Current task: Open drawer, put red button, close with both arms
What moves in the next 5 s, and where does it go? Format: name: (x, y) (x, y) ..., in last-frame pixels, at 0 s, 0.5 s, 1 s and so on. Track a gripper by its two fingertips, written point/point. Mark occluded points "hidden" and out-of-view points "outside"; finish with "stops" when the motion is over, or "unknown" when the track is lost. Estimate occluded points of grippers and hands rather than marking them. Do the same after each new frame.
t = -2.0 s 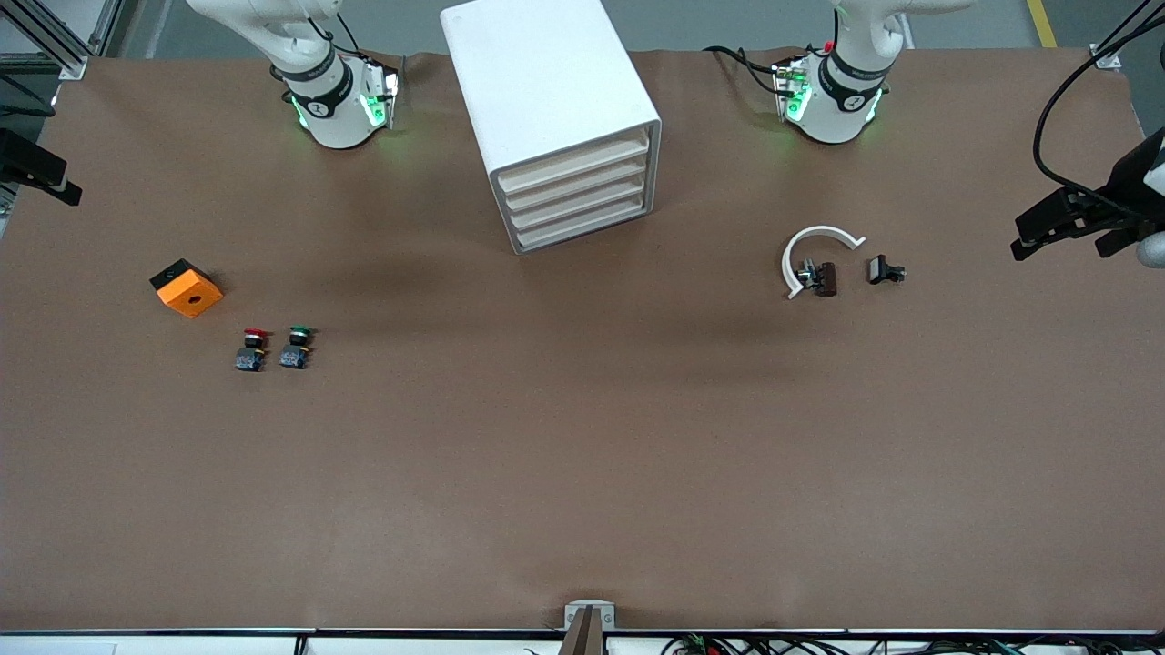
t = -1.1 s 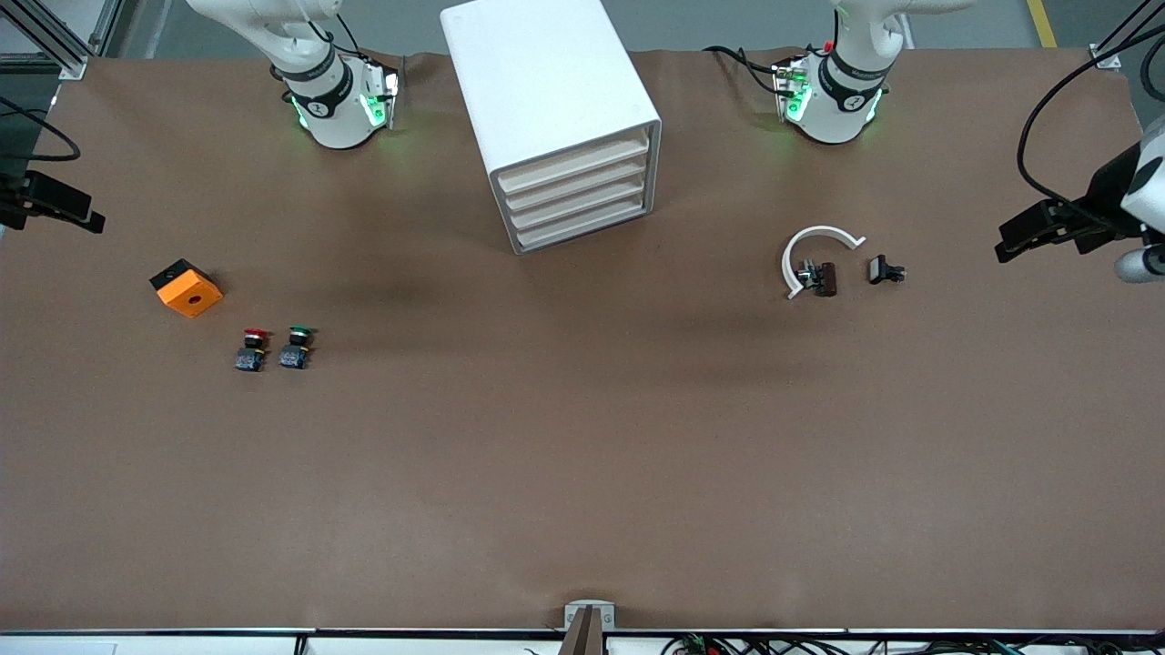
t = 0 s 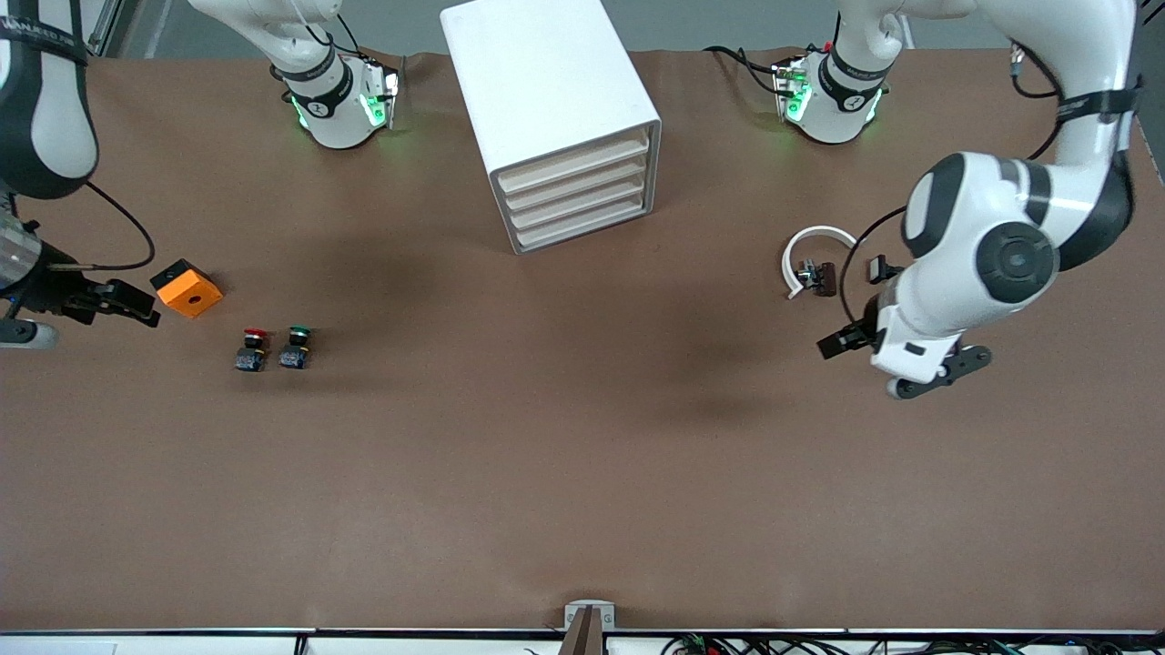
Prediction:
robot's left gripper: (828, 349)/(879, 326) (769, 349)/(812, 317) (722, 332)/(756, 292) (692, 317)/(717, 274) (677, 295)/(697, 250) (672, 277)/(689, 233) (663, 268)/(677, 224) (646, 244)/(655, 202) (637, 222)/(647, 182) (635, 215)/(643, 181) (629, 204)/(635, 177)
robot's right gripper: (93, 319)/(153, 321) (151, 323)/(202, 330) (191, 349)/(239, 355) (216, 353)/(261, 360) (224, 350)/(268, 358) (227, 349)/(269, 358) (241, 353)/(260, 357) stops

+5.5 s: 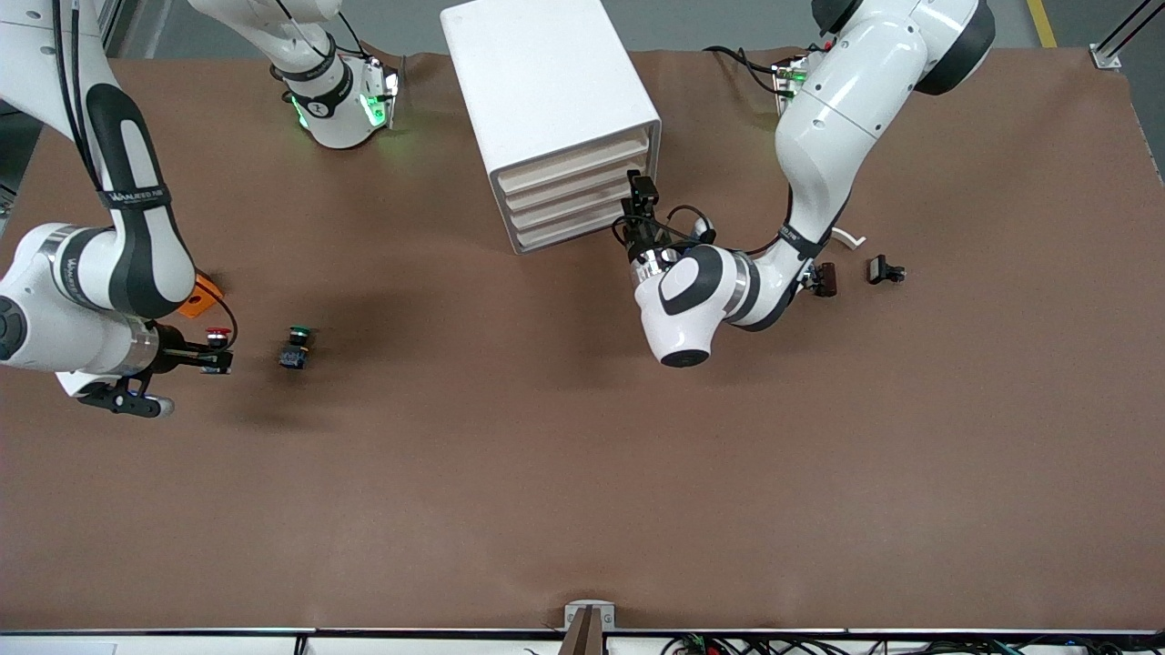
red push button: (217, 351) (247, 309) (279, 275) (318, 266) (357, 258) (381, 252) (386, 251) (395, 249) (405, 246) (440, 246) (519, 209)
white cabinet drawer: (557, 140) (557, 140) (557, 140) (557, 140) (557, 140) (558, 142) (560, 146) (566, 159) (575, 177) (583, 195) (584, 198)
robot's left gripper: (626, 197)/(631, 171) (623, 189)/(626, 172) (618, 184)/(621, 167) (616, 183)/(619, 166) (611, 175)/(613, 163) (612, 171)/(612, 165) (612, 176)/(613, 169) (619, 197)/(620, 190) (631, 221)/(632, 214) (643, 236)/(644, 229) (646, 240)/(647, 233)
robot's right gripper: (204, 353)/(225, 357) (203, 313)/(226, 322) (283, 275)/(303, 291) (344, 251)/(358, 275) (356, 249)/(365, 274) (369, 247)/(377, 273) (370, 247)/(378, 272) (375, 245)/(384, 271) (387, 242)/(396, 267) (422, 244)/(430, 269) (501, 207)/(506, 232)

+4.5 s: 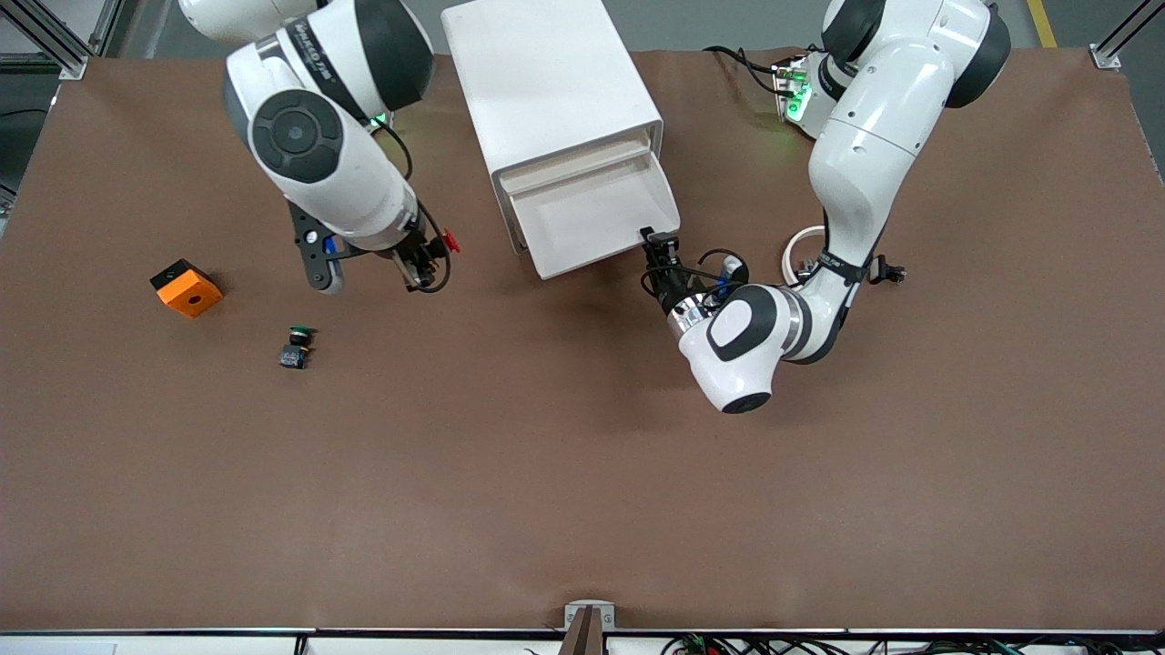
red push button: (437, 247) (516, 210) (575, 180) (608, 170) (633, 184) (635, 189) (636, 198) (633, 204) (631, 209) stops
robot's left gripper: (643, 236)/(644, 229) (646, 240)/(647, 233) (650, 248)/(651, 230) (652, 260)/(655, 224) (651, 258)/(655, 221) (658, 263)/(668, 222) (681, 273)/(703, 229) (712, 299)/(748, 260) (719, 356)/(758, 319) (717, 384)/(757, 348) (689, 387)/(730, 353)
robot's right gripper: (420, 244)/(427, 269) (498, 209)/(503, 234) (567, 174)/(570, 199) (597, 161)/(598, 185) (628, 178)/(628, 199) (629, 182)/(629, 203) (628, 190)/(628, 211) (625, 195)/(625, 216) (623, 199)/(623, 219) (621, 204)/(621, 230) (619, 194)/(626, 240)

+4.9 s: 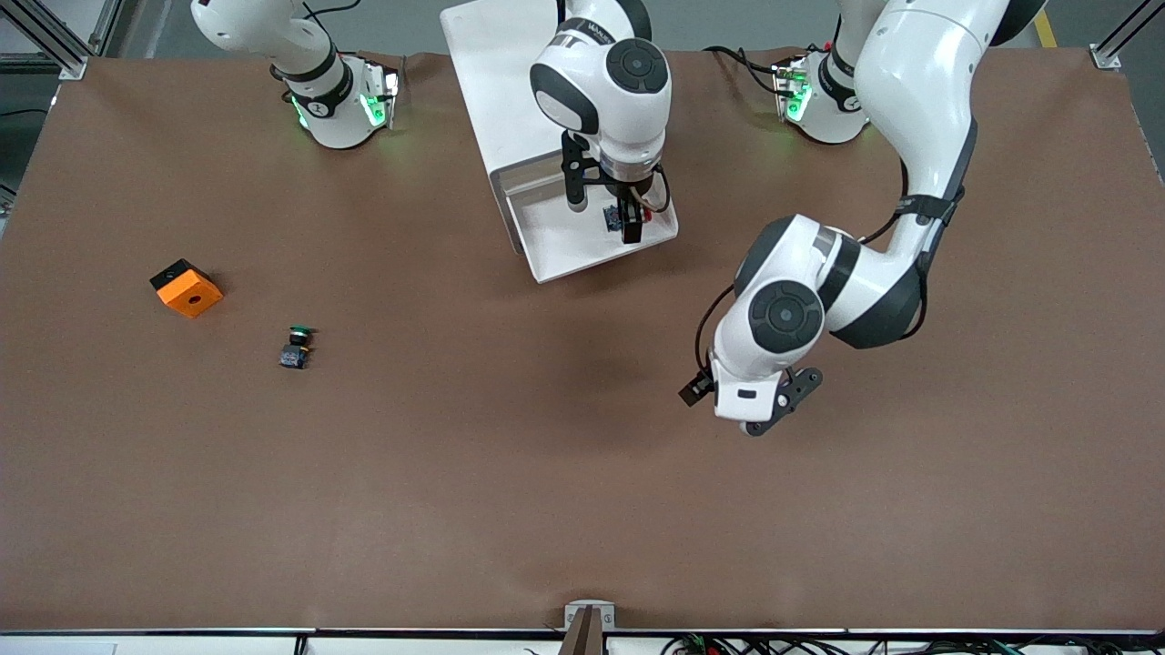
white cabinet drawer: (584, 198) (584, 198) (584, 198) (584, 198) (584, 198) (584, 198) (583, 195) (575, 180) (567, 165) (561, 150) (557, 140)
robot's left gripper: (694, 390)/(735, 355) (677, 376)/(720, 344) (669, 369)/(714, 341) (648, 351)/(697, 330) (623, 332)/(672, 313) (598, 302)/(646, 284) (582, 274)/(630, 259) (572, 257)/(619, 241) (566, 246)/(613, 230) (557, 232)/(603, 216) (548, 219)/(594, 203)
robot's right gripper: (620, 193)/(626, 238) (585, 195)/(604, 244) (468, 198)/(514, 240) (295, 236)/(359, 260) (155, 256)/(226, 265) (64, 261)/(136, 263) (84, 246)/(151, 246) (80, 247)/(147, 247) (34, 227)/(106, 229) (28, 223)/(102, 225) (16, 197)/(92, 198)

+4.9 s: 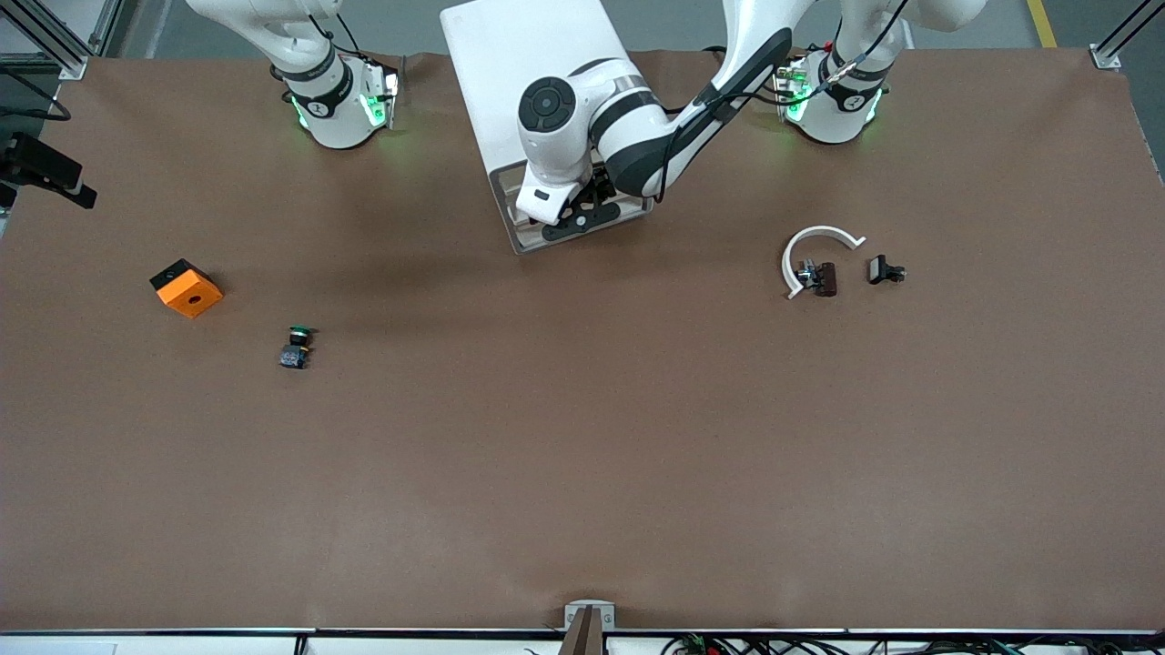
robot's left gripper: (550, 221)/(595, 205) (544, 213)/(590, 197) (539, 210)/(584, 192) (539, 210)/(584, 193) (554, 248)/(599, 227) (609, 303)/(654, 278) (726, 333)/(775, 308) (866, 322)/(922, 306) (950, 304)/(1011, 298) (976, 283)/(1044, 277) (975, 266)/(1047, 262)
robot's right gripper: (17, 201)/(92, 203) (15, 189)/(91, 190) (8, 192)/(88, 188) (5, 188)/(86, 183) (10, 184)/(90, 179) stops

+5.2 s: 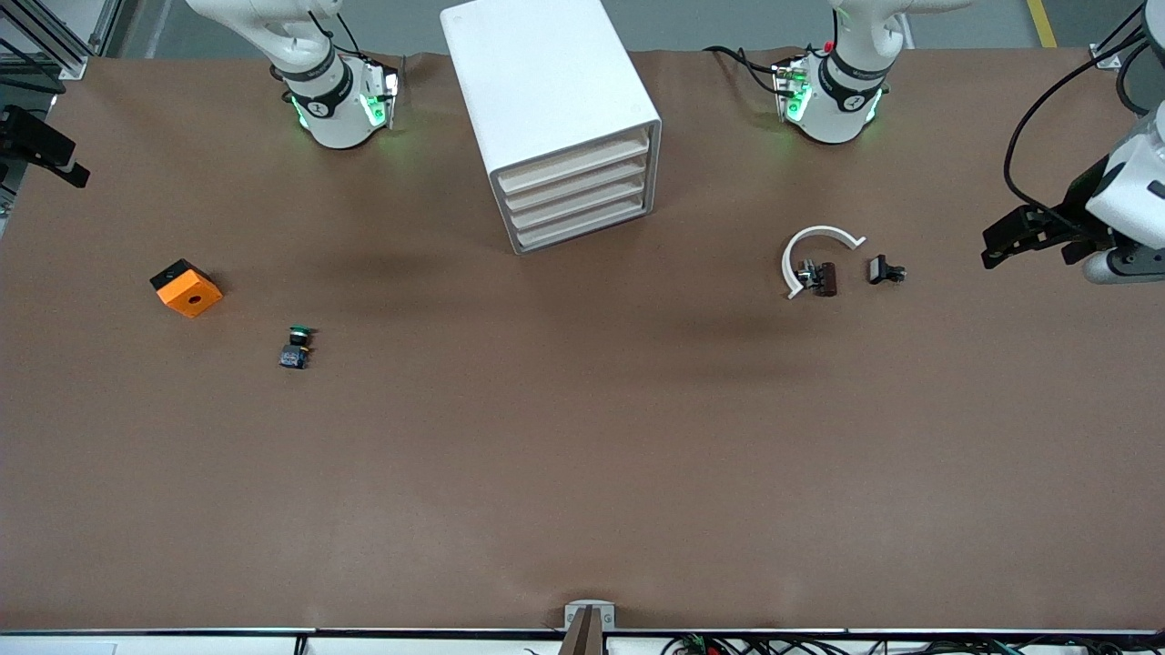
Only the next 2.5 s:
robot's left gripper: (987, 263)/(1061, 259) (1006, 243)/(1084, 239) (1006, 231)/(1084, 226) (1004, 220)/(1081, 216) stops

